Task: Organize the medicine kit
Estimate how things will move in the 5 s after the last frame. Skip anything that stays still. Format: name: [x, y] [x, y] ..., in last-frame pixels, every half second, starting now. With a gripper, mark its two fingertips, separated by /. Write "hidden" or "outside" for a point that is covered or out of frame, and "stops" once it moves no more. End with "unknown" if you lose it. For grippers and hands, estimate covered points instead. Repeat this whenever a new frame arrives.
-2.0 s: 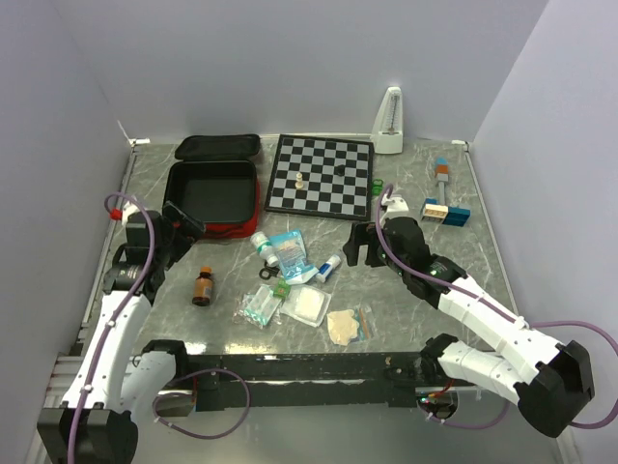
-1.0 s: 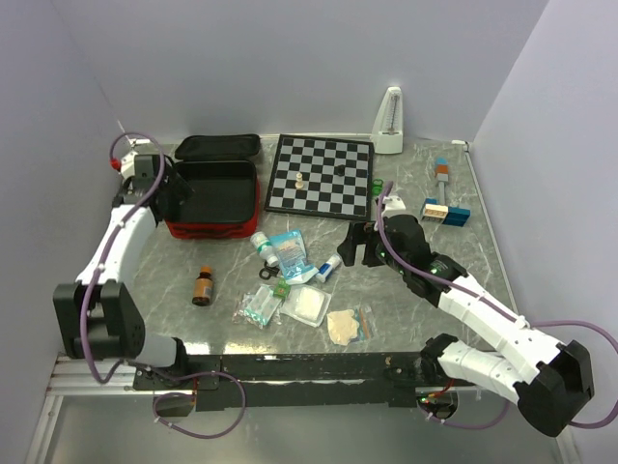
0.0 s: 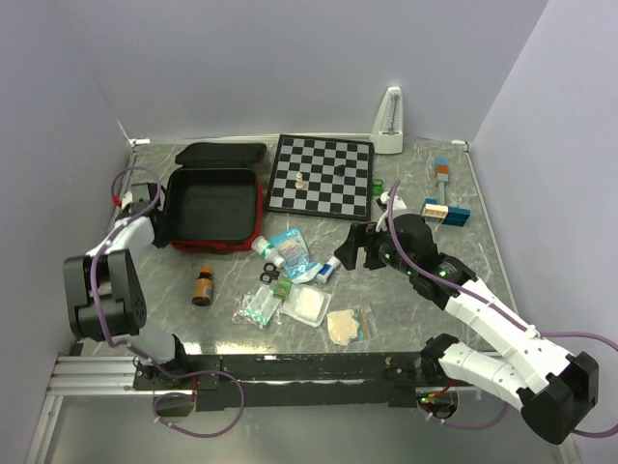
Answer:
red medicine case with black lid: [215, 198] [217, 216] [232, 226] [227, 222] [229, 220] [229, 219] [222, 222] [173, 263] [166, 259] [173, 261] [207, 252]
white bottle with green label: [267, 251] [279, 258] [284, 258] [285, 259] [286, 259] [286, 259] [285, 258] [281, 260] [281, 260] [283, 260] [291, 260]
brown bottle with orange cap: [203, 287] [208, 293] [225, 305] [227, 305] [228, 305] [228, 305] [229, 306] [238, 314] [227, 313] [231, 317] [263, 331]
clear bag of teal plasters: [259, 305] [259, 306] [261, 307] [262, 309] [263, 309] [263, 309] [263, 309] [266, 310] [263, 310] [266, 312] [281, 318]
robot's left gripper: [171, 240]/[172, 238] [173, 270]/[174, 268] [183, 278]/[188, 270] [161, 263]/[181, 237] [219, 229]/[249, 231] [234, 239]/[265, 250] [234, 249]/[253, 257] [233, 247]/[233, 247] [222, 248]/[222, 248] [235, 256]/[235, 256] [274, 262]/[274, 262]
robot's right gripper: [336, 252]/[364, 247] [332, 255]/[359, 252] [331, 258]/[357, 255] [332, 258]/[359, 256] [332, 261]/[359, 257] [333, 263]/[360, 258] [333, 263]/[360, 258] [334, 262]/[361, 257] [324, 260]/[350, 255] [328, 262]/[355, 258] [337, 260]/[365, 255]

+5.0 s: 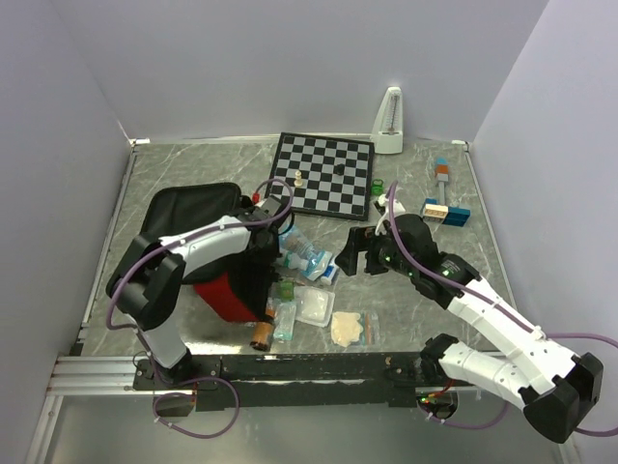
red medicine case with black lid: [209, 250] [164, 277] [166, 277] [167, 278] [169, 280] [189, 269] [222, 264] [229, 264] stops
white bottle with green label: [291, 260] [289, 263] [287, 264] [287, 264] [287, 264] [288, 264] [318, 258] [322, 255] [325, 255] stops
brown bottle with orange cap: [264, 331] [254, 330] [241, 329] [240, 329] [254, 333] [249, 333] [256, 338] stops
blue and clear pouch: [304, 252] [303, 251] [301, 251] [300, 251] [301, 251] [302, 251] [330, 246] [337, 244] stops
small white and blue roll: [330, 271] [330, 271] [330, 271] [330, 271] [330, 271] [331, 271] [356, 272] [361, 272] [364, 272] [367, 272] [369, 271]
small black-handled scissors: [275, 277] [275, 277] [275, 277] [275, 277] [276, 278] [279, 278] [310, 276] [318, 274] [323, 272] stops
small green box: [287, 290] [287, 291] [287, 291] [287, 291] [288, 291] [297, 291] [315, 287] [321, 287] [324, 287] stops
clear bag of teal plasters: [281, 318] [275, 319] [273, 319] [273, 319] [277, 319] [285, 320] [310, 319] [316, 319] [320, 320] stops
white gauze packet: [313, 305] [313, 305] [313, 305] [313, 305] [315, 306] [325, 307] [346, 306] [351, 306] stops
zip bag of beige gloves: [353, 329] [353, 329] [353, 329] [353, 329] [355, 330] [364, 337] [374, 347] stops
robot's left gripper: [270, 262]/[270, 262] [274, 262]/[274, 262] [237, 256]/[262, 251] [233, 275]/[236, 275] [241, 274]/[241, 274] [261, 271]/[261, 271] [296, 267]/[296, 267] [305, 264]/[305, 264] [309, 263]/[316, 262] [283, 251]/[302, 245] [255, 276]/[270, 271]
robot's right gripper: [336, 260]/[364, 255] [337, 260]/[365, 255] [337, 261]/[365, 255] [336, 261]/[364, 256] [336, 261]/[364, 256] [337, 262]/[365, 256] [339, 261]/[368, 256] [342, 259]/[371, 255] [344, 263]/[374, 260] [340, 261]/[368, 258] [324, 253]/[351, 249]

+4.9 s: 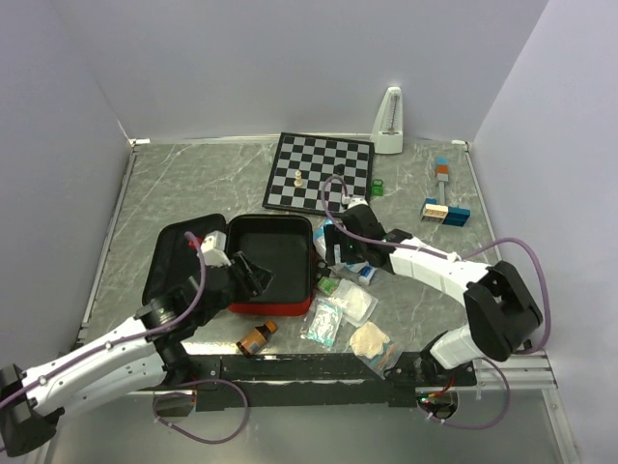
white bottle with green label: [328, 255] [329, 254] [328, 254] [321, 233] [293, 246] [280, 246] [267, 245] [256, 243] stops
robot's left gripper: [256, 277]/[272, 273] [251, 275]/[266, 271] [249, 275]/[264, 270] [240, 271]/[255, 265] [205, 263]/[214, 251] [198, 264]/[207, 251] [198, 265]/[207, 252] [201, 264]/[212, 253] [202, 268]/[213, 257] stops
robot's right gripper: [328, 257]/[355, 253] [322, 254]/[343, 250] [324, 251]/[337, 248] [318, 229]/[331, 230] [289, 232]/[300, 242] [277, 240]/[286, 251] [258, 238]/[279, 257] [292, 245]/[292, 245] [267, 268]/[267, 268] [243, 245]/[243, 245] [268, 261]/[268, 261]

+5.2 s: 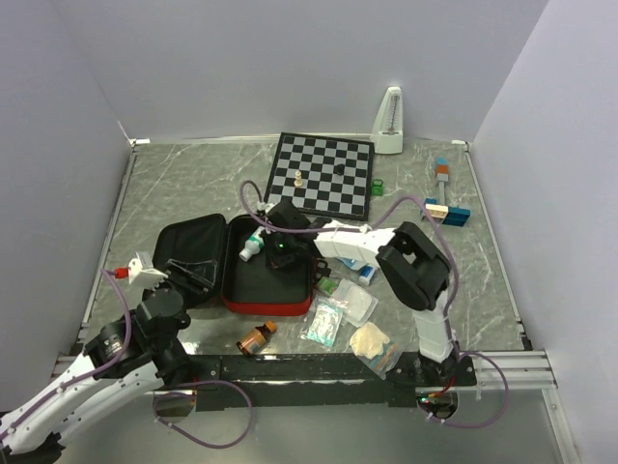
brown bottle with orange cap: [256, 338] [256, 338] [256, 338] [256, 338] [256, 338] hidden hidden hidden hidden [270, 342] [273, 349]
robot's left gripper: [202, 272]/[214, 261] [205, 274]/[217, 264] [221, 281]/[236, 273] [253, 305]/[283, 303] [251, 324]/[283, 325] [234, 341]/[268, 342] [245, 340]/[271, 345] [250, 340]/[276, 346] [254, 335]/[284, 346] [269, 335]/[294, 353] [269, 344]/[282, 354]
robot's right gripper: [267, 265]/[267, 265] [252, 250]/[252, 250] [264, 242]/[286, 235] [310, 244]/[334, 237] [324, 261]/[348, 254] [327, 265]/[350, 257] [329, 267]/[352, 259] stops

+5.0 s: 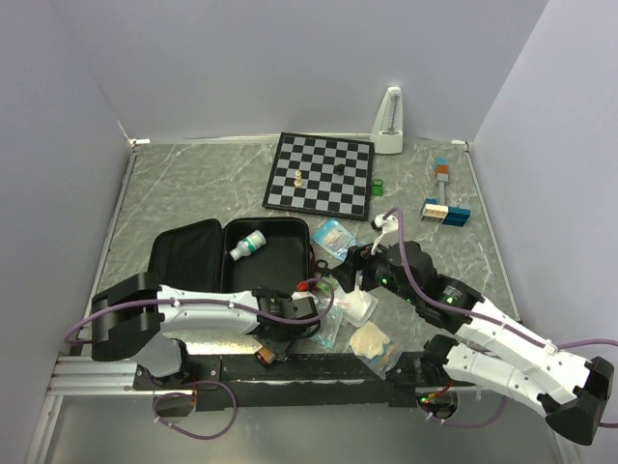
brown bottle with orange cap: [273, 349] [286, 333] [281, 274] [274, 258] [280, 253] [288, 252] [294, 251] [295, 252] [298, 254] [292, 259] hidden
robot's left gripper: [269, 344]/[282, 354] [281, 329]/[294, 338] [273, 274]/[284, 270] [266, 258]/[271, 247] [256, 275]/[268, 251] [247, 257]/[250, 230] [207, 274]/[212, 248] [195, 279]/[198, 253] [191, 279]/[195, 254] [192, 278]/[196, 254] [195, 277]/[201, 253]
robot's right gripper: [332, 270]/[354, 262] [333, 271]/[356, 263] [332, 272]/[354, 264] [331, 271]/[352, 262] [328, 273]/[350, 264] [309, 260]/[332, 251] [274, 239]/[297, 233] [280, 249]/[302, 242] [291, 255]/[306, 249] [288, 257]/[301, 249] [270, 286]/[278, 273]

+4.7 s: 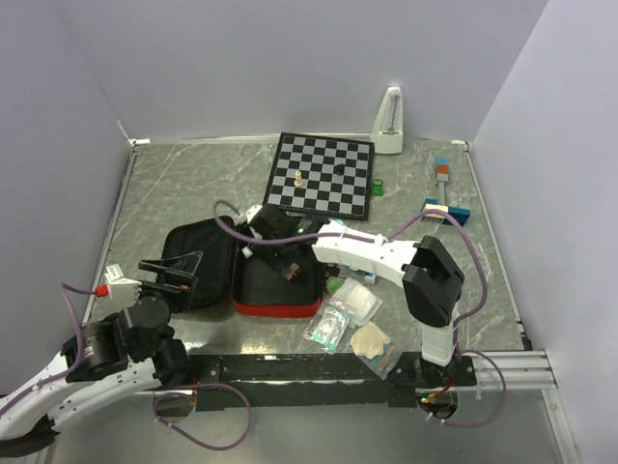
brown bottle with orange cap: [283, 265] hidden hidden hidden [267, 262] [266, 262] [262, 260] [261, 259] [260, 258] stops
robot's right gripper: [273, 268]/[284, 257] [268, 281]/[275, 268] [256, 267]/[268, 247] [267, 250]/[279, 236] [287, 268]/[287, 268] [290, 282]/[290, 282] [283, 258]/[283, 258] [286, 245]/[286, 245] [275, 284]/[275, 284] [274, 264]/[274, 264] [301, 257]/[315, 251]

